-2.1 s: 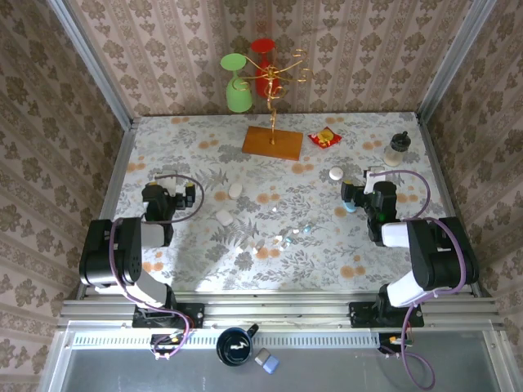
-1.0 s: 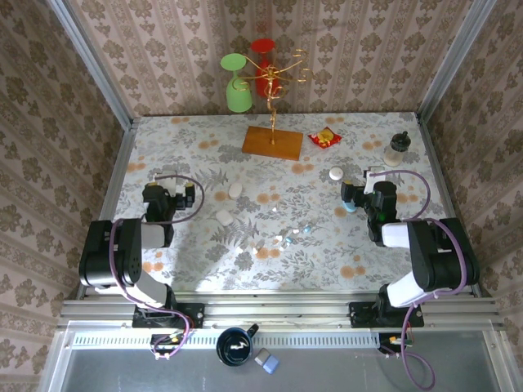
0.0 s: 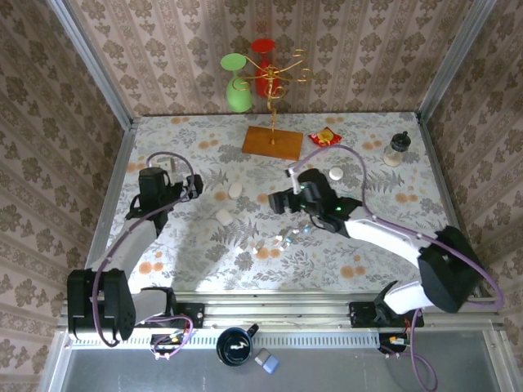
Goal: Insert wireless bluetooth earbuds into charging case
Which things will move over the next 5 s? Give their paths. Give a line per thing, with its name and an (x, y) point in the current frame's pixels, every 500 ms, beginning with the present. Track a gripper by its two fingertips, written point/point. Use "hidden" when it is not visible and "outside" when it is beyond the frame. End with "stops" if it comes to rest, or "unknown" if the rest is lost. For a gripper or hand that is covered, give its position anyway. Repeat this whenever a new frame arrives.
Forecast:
white earbud charging case: (224, 217) hidden hidden hidden hidden hidden (245, 201) (246, 200) (249, 198) (256, 194) (263, 190)
robot's left gripper: (170, 183)/(196, 178) (166, 190)/(190, 180) (167, 190)/(191, 180) (167, 190)/(191, 180) (170, 193)/(193, 183) (204, 197)/(221, 188) (236, 201)/(244, 195) (243, 198)/(246, 196) (244, 194)/(246, 193) (248, 187)/(250, 190) (264, 190)/(265, 195)
robot's right gripper: (271, 194)/(297, 182) (220, 217)/(243, 201) (220, 223)/(236, 211) (222, 221)/(233, 213) (232, 222)/(240, 213) (249, 205)/(254, 194) (244, 205)/(249, 194) (245, 202)/(250, 191) (246, 208)/(256, 184) (267, 189)/(278, 168) (268, 194)/(280, 173)

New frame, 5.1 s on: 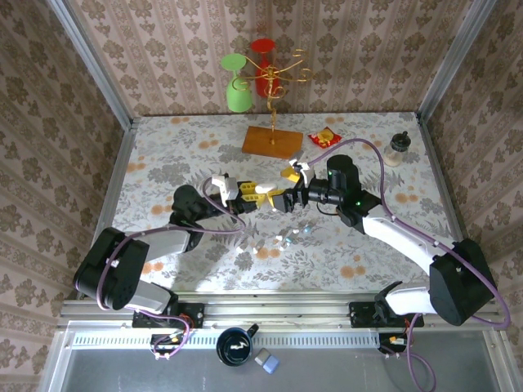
white earbud charging case: (265, 189) (266, 190) (268, 188) (270, 185) (272, 183) (273, 184) (275, 186) (275, 187) (273, 185) (258, 175) (228, 159)
robot's left gripper: (264, 190)/(266, 195) (264, 192)/(265, 197) (264, 193)/(265, 198) (268, 187)/(269, 191) (270, 187)/(271, 191) (272, 187)/(273, 193) (274, 190)/(274, 196) (274, 192)/(274, 199) (275, 194)/(275, 198) (259, 176)/(261, 180) (229, 165)/(232, 168)
robot's right gripper: (268, 193)/(280, 172) (275, 175)/(291, 161) (278, 189)/(288, 174) (275, 193)/(280, 181) (275, 189)/(277, 185) (278, 191)/(279, 187) (279, 193)/(280, 189) (279, 194)/(280, 190) (276, 200)/(282, 185) (293, 200)/(305, 187) (266, 219)/(281, 207)

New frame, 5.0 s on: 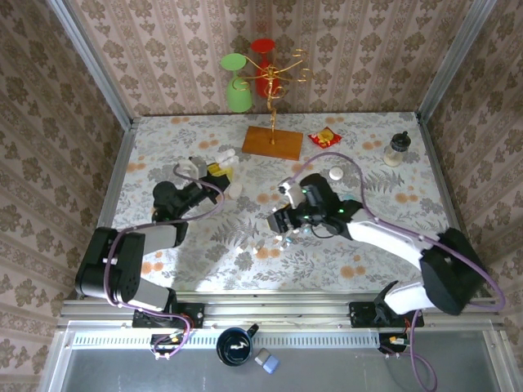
white earbud charging case: (228, 159) (220, 160) (214, 160) (215, 162) (217, 163) (223, 166) (231, 173) (232, 174) stops
robot's left gripper: (229, 165)/(232, 168) (215, 163)/(218, 165) (216, 165)/(219, 168) (217, 166)/(220, 169) (218, 168)/(221, 171) (223, 172)/(226, 175) (233, 181)/(235, 184) stops
robot's right gripper: (267, 218)/(281, 207) (253, 226)/(266, 218) (270, 231)/(281, 229) (272, 234)/(281, 233) (274, 237)/(280, 235) (277, 233)/(282, 232) (279, 210)/(285, 206) (275, 227)/(285, 227) (276, 235)/(284, 236) stops

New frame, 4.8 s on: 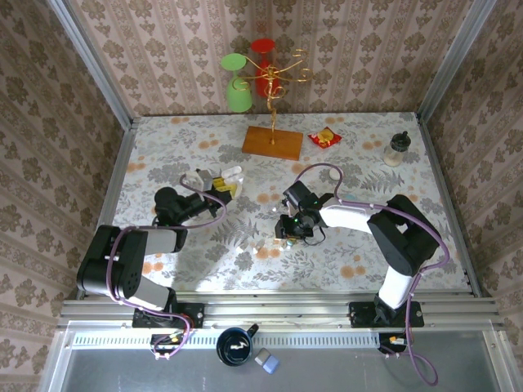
white earbud charging case: (234, 176) (235, 177) (240, 184) (251, 197) (256, 204) (261, 209) (261, 209) (258, 204) (228, 175) (217, 171) (206, 166)
robot's left gripper: (234, 182)/(237, 185) (235, 182)/(237, 186) (240, 190)/(242, 194) (252, 201)/(254, 205) (260, 213)/(260, 216) (261, 216)/(261, 220) (261, 216)/(262, 220) (257, 207)/(258, 211) (225, 177)/(228, 179) (202, 166)/(206, 167) (202, 169)/(206, 171)
robot's right gripper: (276, 235)/(283, 235) (277, 234)/(281, 234) (282, 217)/(286, 215) (284, 198)/(287, 193) (274, 204)/(275, 199) (269, 209)/(270, 204) (266, 215)/(267, 207) (271, 212)/(277, 194) (258, 231)/(266, 209) (234, 252)/(238, 236) (237, 251)/(238, 238)

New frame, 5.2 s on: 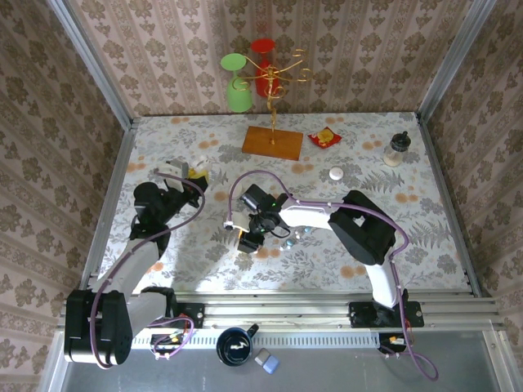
white earbud charging case: (202, 164) (202, 164) (202, 164) (202, 164) (202, 164) (202, 165) (202, 167) (204, 169) (205, 170) (208, 170) (215, 173)
white wireless earbud: (239, 249) (239, 249) hidden hidden hidden hidden (279, 228) (279, 228) hidden hidden hidden
robot's left gripper: (203, 170)/(207, 171) (203, 170)/(207, 172) (203, 171)/(207, 173) (203, 170)/(207, 172) (203, 170)/(207, 172) (203, 171)/(207, 173) (205, 174)/(209, 176) (207, 176)/(211, 178) (207, 176)/(211, 178) (210, 176)/(214, 178) (221, 180)/(224, 183)
robot's right gripper: (237, 248)/(238, 238) (237, 248)/(237, 242) (244, 237)/(245, 234) (273, 216)/(276, 213) (267, 223)/(272, 216) (264, 219)/(276, 208) (264, 224)/(276, 216) (268, 230)/(280, 222) (268, 240)/(279, 234) (268, 225)/(278, 220) (266, 227)/(274, 223)

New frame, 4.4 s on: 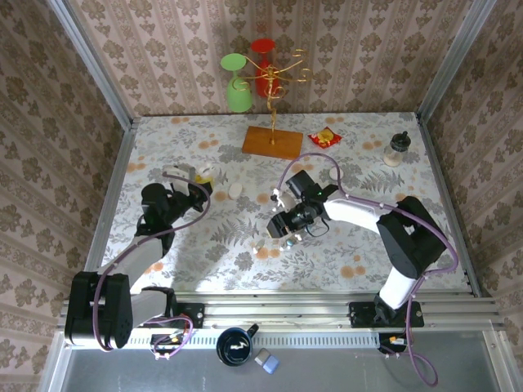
white earbud charging case: (207, 170) (213, 172) (220, 175) (222, 176) (223, 176) (230, 179) (246, 187) (259, 200) stops
white wireless earbud: hidden hidden (277, 235) (277, 235) (277, 235) (278, 226) (279, 203) (266, 194) (260, 194) (256, 196) hidden
robot's left gripper: (208, 177)/(212, 178) (221, 180)/(224, 182) (223, 181)/(226, 183) (224, 181)/(227, 184) (224, 181)/(228, 184) (225, 182)/(229, 185) (244, 192)/(247, 195) (257, 202)/(258, 206) stops
robot's right gripper: (268, 232)/(278, 226) (265, 227)/(273, 222) (267, 229)/(275, 225) (270, 231)/(276, 227) (274, 232)/(279, 229) (278, 228)/(281, 227) (279, 197)/(282, 194) (266, 191)/(269, 187) (259, 190)/(262, 186) (256, 194)/(258, 191) (253, 193)/(256, 189)

